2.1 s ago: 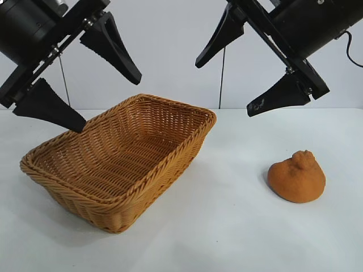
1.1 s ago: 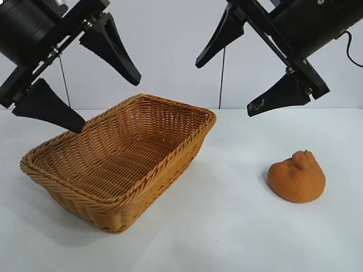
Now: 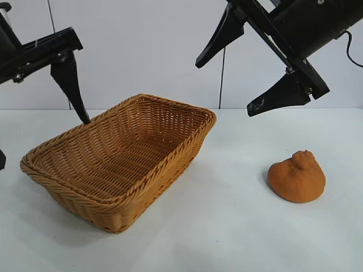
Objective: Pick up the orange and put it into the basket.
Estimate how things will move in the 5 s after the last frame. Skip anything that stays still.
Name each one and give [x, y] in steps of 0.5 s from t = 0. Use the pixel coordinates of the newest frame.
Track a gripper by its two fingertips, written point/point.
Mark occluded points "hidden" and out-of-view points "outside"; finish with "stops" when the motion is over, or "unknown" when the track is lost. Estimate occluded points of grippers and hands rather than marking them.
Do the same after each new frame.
brown wicker basket: [118, 162] [118, 162] [118, 162] [123, 163] [135, 157] [136, 135] [142, 156] [143, 167] [142, 176] stops
robot's left gripper: [6, 160]/[64, 135] [30, 176]/[75, 140] [39, 219]/[81, 185] [55, 223]/[68, 213] [46, 201]/[51, 197] [37, 150]/[42, 148] [49, 171]/[55, 169] [56, 175]/[61, 174] [48, 185]/[80, 176] [27, 153]/[68, 144] outside

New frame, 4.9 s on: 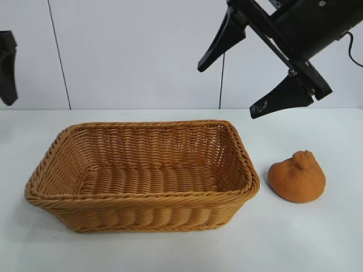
orange with knobby top: [297, 178] [297, 178] [297, 178] [297, 178] [297, 178] [297, 178] [297, 178] [297, 178] [296, 180] [309, 150] [304, 97]
robot's left gripper: outside/[0, 108] outside outside outside stops
robot's right gripper: [208, 88]/[240, 117] [208, 88]/[240, 117] [208, 88]/[240, 117] [208, 88]/[240, 117] [208, 89]/[241, 118] [217, 103]/[252, 127] [297, 114]/[340, 123] [307, 132]/[349, 143] [290, 188]/[326, 198] [310, 165]/[312, 165] [308, 108]/[310, 109]

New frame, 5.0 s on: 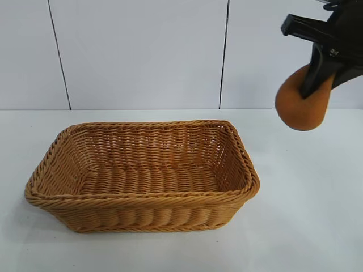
orange with knobby top: [304, 97] [200, 95] [150, 159] [154, 167] [157, 175] [159, 179] stops
robot's right gripper: [308, 108]/[310, 109] [206, 98]/[208, 99] [152, 160]/[154, 161] [140, 185]/[169, 190] [132, 145]/[174, 149] [190, 104]/[230, 102] [291, 90]/[331, 92] [318, 113]/[361, 118] outside outside outside

